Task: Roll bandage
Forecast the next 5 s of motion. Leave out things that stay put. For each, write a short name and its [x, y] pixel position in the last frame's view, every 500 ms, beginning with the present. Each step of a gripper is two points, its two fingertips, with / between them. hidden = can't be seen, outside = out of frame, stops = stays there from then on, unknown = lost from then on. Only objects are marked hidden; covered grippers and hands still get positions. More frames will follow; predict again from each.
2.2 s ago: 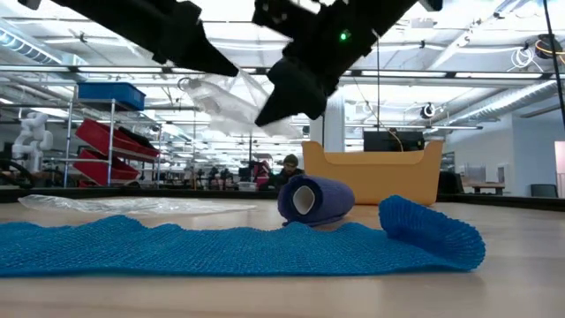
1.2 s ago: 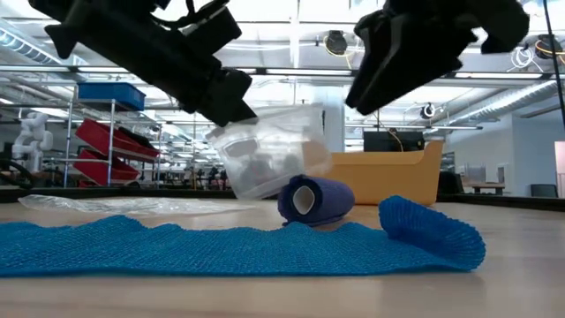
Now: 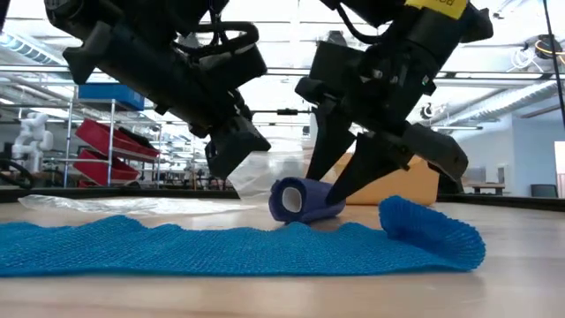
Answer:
purple bandage roll: [306, 200] [306, 200] [305, 200] [305, 200] [297, 196] [317, 193] [302, 182] [288, 170] [289, 158] [291, 160] [298, 166]
clear plastic zip bag: [274, 175] [276, 180] [277, 180] [267, 181] [264, 181] [260, 179] [256, 178] [252, 176] [239, 178] [236, 176] [235, 163]
robot's left gripper: [266, 145]/[266, 145] [261, 151]/[261, 151] [268, 166]/[268, 166] [258, 166]/[258, 166] [255, 165]/[255, 165] [249, 159]/[249, 159] [241, 147]/[241, 147] [243, 153]/[243, 153] [235, 172]/[235, 172] [247, 169]/[247, 169] [256, 156]/[256, 156]
robot's right gripper: [329, 201]/[312, 185] [334, 168]/[318, 155] [360, 175]/[328, 159] [341, 208]/[311, 188] [327, 214]/[319, 208] [346, 206]/[344, 207] [321, 188]/[323, 191] [303, 176]/[306, 180] [299, 160]/[303, 164] [310, 174]/[313, 177] [309, 175]/[313, 177]

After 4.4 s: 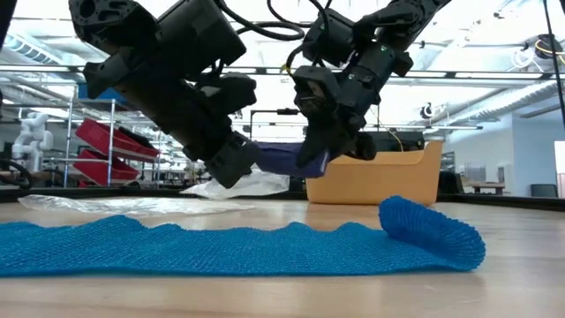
purple bandage roll: [290, 159] [298, 166] [298, 166] [300, 167] [302, 168] [296, 164] [295, 162] [309, 155] [330, 120] [346, 59] [323, 76]
clear plastic zip bag: [237, 179] [233, 163] [240, 163] [248, 163] [261, 163] [270, 163] [269, 161] [283, 166] [308, 140] [333, 78] [319, 85]
robot's left gripper: [247, 170]/[247, 170] [257, 155]/[257, 155] [256, 156]/[256, 156] [258, 154]/[258, 154] [265, 149]/[265, 149] [273, 151]/[273, 151] [299, 147]/[299, 147] [301, 151]/[301, 151] [326, 110]/[326, 110] [324, 11]/[324, 11] [300, 48]/[300, 48]
robot's right gripper: [302, 167]/[305, 171] [309, 175]/[313, 177] [310, 176]/[314, 178] [313, 177]/[316, 179] [317, 179]/[320, 181] [306, 173]/[309, 176] [305, 170]/[309, 174] [318, 162]/[328, 176] [339, 86]/[344, 104] [387, 12]/[388, 27] [393, 28]/[385, 39]

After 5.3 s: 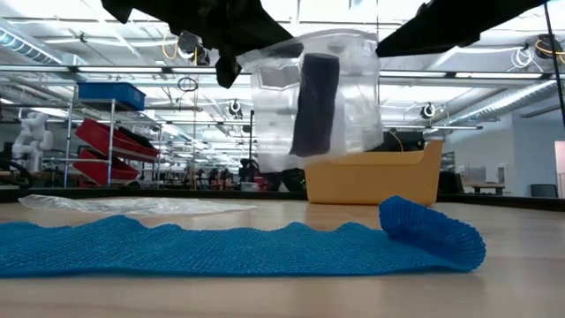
purple bandage roll: [316, 105] [309, 97] [301, 89] [292, 93] [282, 106] [290, 138] [298, 177] [297, 197] [297, 200] [285, 200] [297, 181]
clear plastic zip bag: [315, 99] [306, 90] [297, 81] [288, 82] [281, 92] [288, 120] [296, 159] [296, 193] [296, 198] [274, 198] [297, 160]
robot's left gripper: [299, 53]/[299, 53] [298, 53]/[298, 53] [289, 34]/[289, 34] [265, 45]/[265, 44] [262, 43]/[262, 42] [263, 21]/[262, 18] [261, 39]/[260, 19] [216, 103]/[209, 94] [210, 120]/[204, 116] stops
robot's right gripper: [380, 49]/[377, 54] [350, 55]/[348, 58] [336, 51]/[336, 51] [324, 25]/[324, 25] [331, 32]/[331, 32] [343, 8]/[342, 8] [351, 17]/[351, 17] [369, 92]/[362, 97] [381, 204]/[347, 166] [311, 211]/[296, 185] [292, 203]/[292, 202]

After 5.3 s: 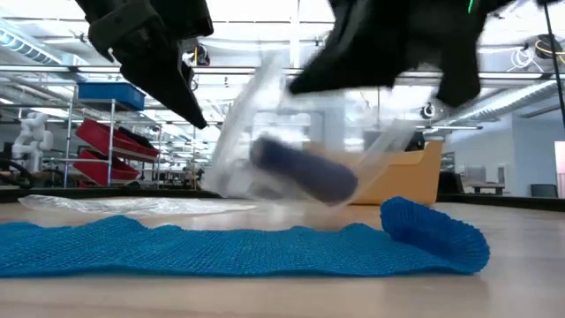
purple bandage roll: [304, 170] [358, 73] [343, 25] [338, 41] [319, 92] [296, 151] [297, 165] [290, 164] [296, 162] [301, 164] [306, 163]
clear plastic zip bag: [311, 137] [350, 57] [346, 13] [348, 28] [334, 73] [316, 125] [316, 141] [308, 147] [310, 148] [314, 148] [319, 148]
robot's left gripper: [203, 126]/[198, 123] [225, 103]/[221, 98] [264, 41]/[263, 29] [266, 29]/[265, 28] [242, 69]/[242, 69] [227, 116]/[227, 116] [233, 131]/[233, 131] [240, 124]/[240, 124] [239, 125]/[239, 125] [232, 131]/[232, 131] [248, 115]/[248, 115]
robot's right gripper: [292, 89]/[292, 89] outside outside outside outside outside/[302, 7] [230, 76]/[233, 79] [239, 104]/[241, 104] [243, 108]/[243, 108] [257, 106]/[257, 106] [258, 105]/[258, 105]

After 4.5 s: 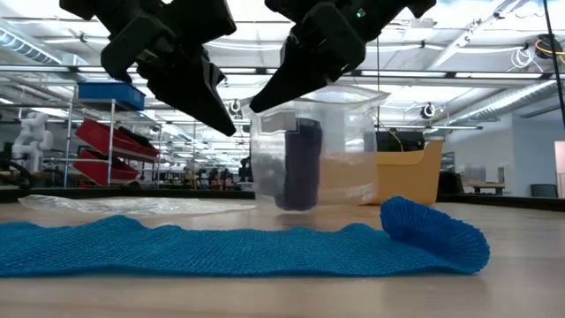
robot's left gripper: [232, 132]/[232, 132] [248, 116]/[248, 116] [254, 109]/[250, 107] [258, 107]/[256, 106] [251, 112]/[251, 112] [249, 114]/[249, 114] [249, 113]/[249, 113] [252, 108]/[252, 108] [251, 109]/[251, 109] [248, 113]/[248, 113] [254, 107]/[254, 107]
robot's right gripper: [255, 107]/[255, 107] [258, 105]/[258, 105] [261, 102]/[261, 102] [260, 100]/[260, 100] [269, 109]/[269, 109] [268, 83]/[268, 85] [250, 85]/[248, 86] [251, 88]/[248, 89] [251, 95]/[251, 95] [274, 111]/[274, 111] [319, 101]/[319, 101]

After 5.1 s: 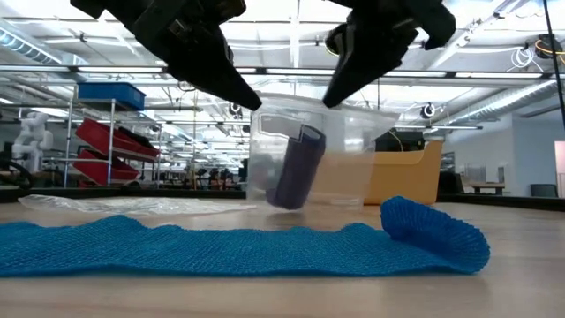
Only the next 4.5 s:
purple bandage roll: [299, 167] [299, 164] [299, 161] [298, 160] [298, 160] [320, 136] [347, 107] [351, 112] [354, 117] [355, 138]
clear plastic zip bag: [315, 154] [314, 150] [313, 146] [312, 144] [312, 144] [329, 122] [350, 95] [356, 103] [362, 111] [362, 132]
robot's left gripper: [255, 105]/[255, 105] [247, 83]/[247, 83] [244, 83]/[244, 83] [246, 80]/[246, 80] [245, 80]/[245, 80] [243, 79]/[242, 76] [228, 108]/[229, 102] [219, 82]/[216, 74] [208, 66]/[202, 56] [204, 54]/[197, 43]
robot's right gripper: [332, 105]/[331, 105] [367, 95]/[367, 95] [383, 45]/[382, 46] [325, 30]/[322, 34] [312, 89]/[309, 92] [333, 89]/[333, 89] [353, 56]/[353, 56] [374, 33]/[374, 33] [365, 79]/[365, 79] [363, 107]/[363, 107]

